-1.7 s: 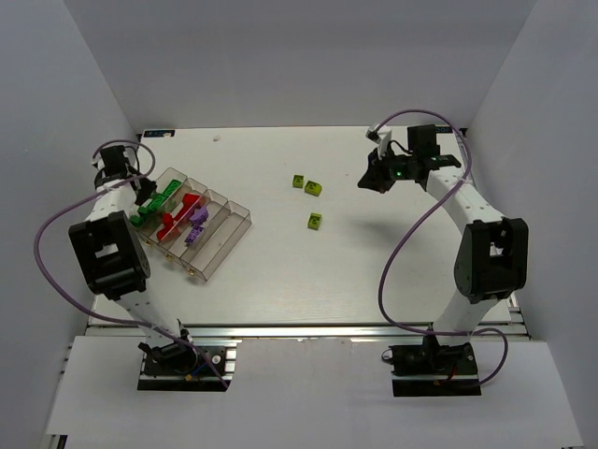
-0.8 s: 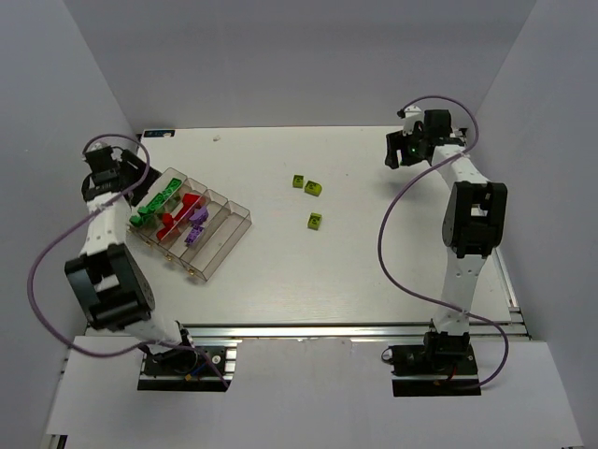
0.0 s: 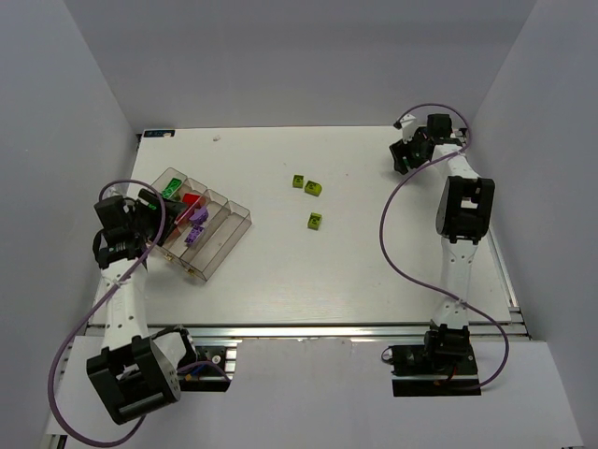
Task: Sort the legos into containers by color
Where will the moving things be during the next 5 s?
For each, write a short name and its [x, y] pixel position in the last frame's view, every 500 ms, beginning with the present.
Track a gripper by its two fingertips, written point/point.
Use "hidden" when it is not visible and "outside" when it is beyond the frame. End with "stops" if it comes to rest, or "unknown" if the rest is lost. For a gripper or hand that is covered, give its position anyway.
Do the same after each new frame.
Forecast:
small dark green lego brick: hidden hidden [389, 181] [361, 202] [328, 219] [307, 222] hidden hidden hidden [182, 204] [143, 215]
left gripper: [185, 206]/[163, 244] [188, 201]/[167, 240] [222, 196]/[201, 227] [281, 199]/[265, 219] [311, 204]/[299, 220] [315, 207]/[303, 223] [314, 209]/[306, 219] [314, 212]/[309, 217] [284, 208]/[280, 213] [186, 199]/[180, 205] [149, 207]/[139, 214]
right gripper: [395, 168]/[405, 174] [400, 166]/[409, 171] [394, 173]/[400, 179] [361, 198]/[365, 206] [329, 216]/[332, 224] [308, 218]/[311, 226] [309, 214]/[316, 221] [311, 206]/[317, 222] [316, 200]/[320, 224] [323, 209]/[335, 214] [324, 218]/[337, 223]

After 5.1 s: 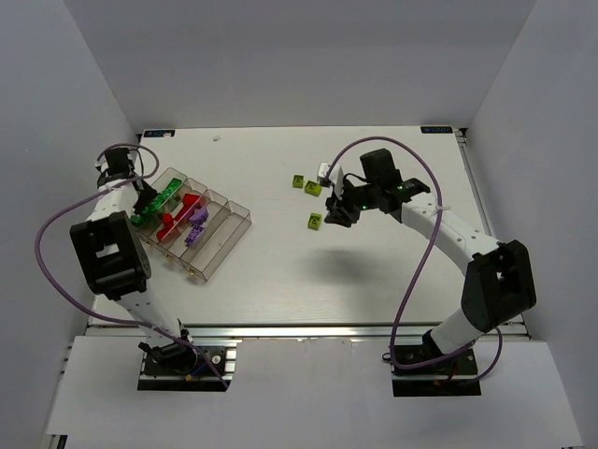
lime green lego brick: [315, 221] [315, 221] hidden [315, 221] [315, 221] [315, 221] [319, 225] [293, 219] [236, 202] [227, 215] [223, 228]
left gripper: [149, 208]/[139, 214] [159, 191]/[139, 210] [183, 212]/[163, 233] [203, 229]/[182, 253] [202, 228]/[181, 252] [199, 231]/[178, 255] [199, 229]/[178, 253] [198, 224]/[177, 250] [197, 218]/[175, 247] stops
right gripper: [324, 220]/[338, 224] [318, 216]/[332, 219] [313, 222]/[327, 221] [309, 226]/[322, 221] [309, 236]/[333, 229] [297, 226]/[323, 223] [309, 228]/[325, 224] [289, 218]/[297, 220] [234, 198]/[237, 209] [225, 209]/[228, 220] [232, 213]/[251, 218]

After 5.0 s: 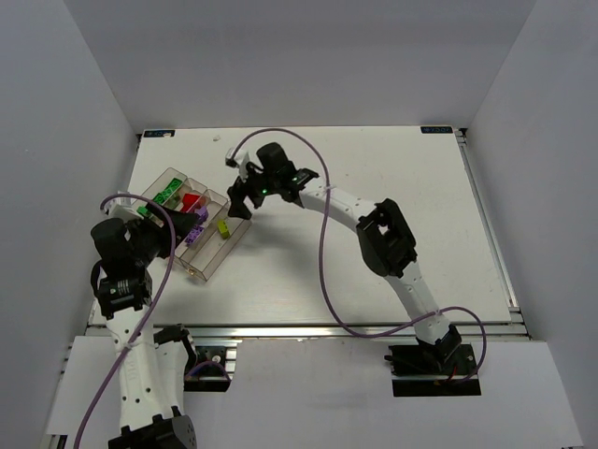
lime green lego brick: hidden [313, 188] [313, 188] [308, 189] [283, 198] [228, 212] [227, 219] [230, 223] stops
right gripper: [230, 214]/[249, 219] [319, 176]/[333, 181] [313, 183]/[321, 199] [305, 182]/[311, 197] [284, 190]/[287, 206] [227, 205]/[232, 220] [222, 211]/[232, 225] [251, 190]/[264, 200] [287, 182]/[299, 181] [290, 185]/[305, 183] [290, 188]/[301, 186]

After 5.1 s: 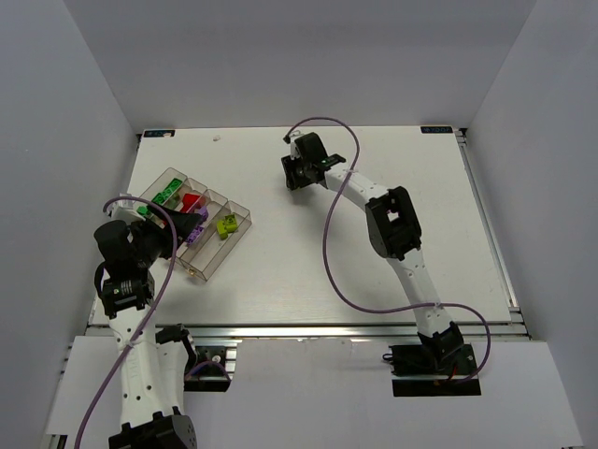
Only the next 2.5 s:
small lime green lego brick: hidden [232, 196] [219, 229] [220, 238] [215, 243] [213, 244]
left gripper: [202, 215]/[179, 245] [200, 213]/[178, 244] [199, 215]/[177, 246] [201, 219]/[178, 248] [201, 212]/[179, 242] [206, 196]/[184, 225]
right gripper: [290, 189]/[300, 187] [232, 192]/[233, 204] [218, 224]/[218, 236] [214, 234]/[229, 238] [292, 171]/[311, 183] [353, 181]/[364, 194]

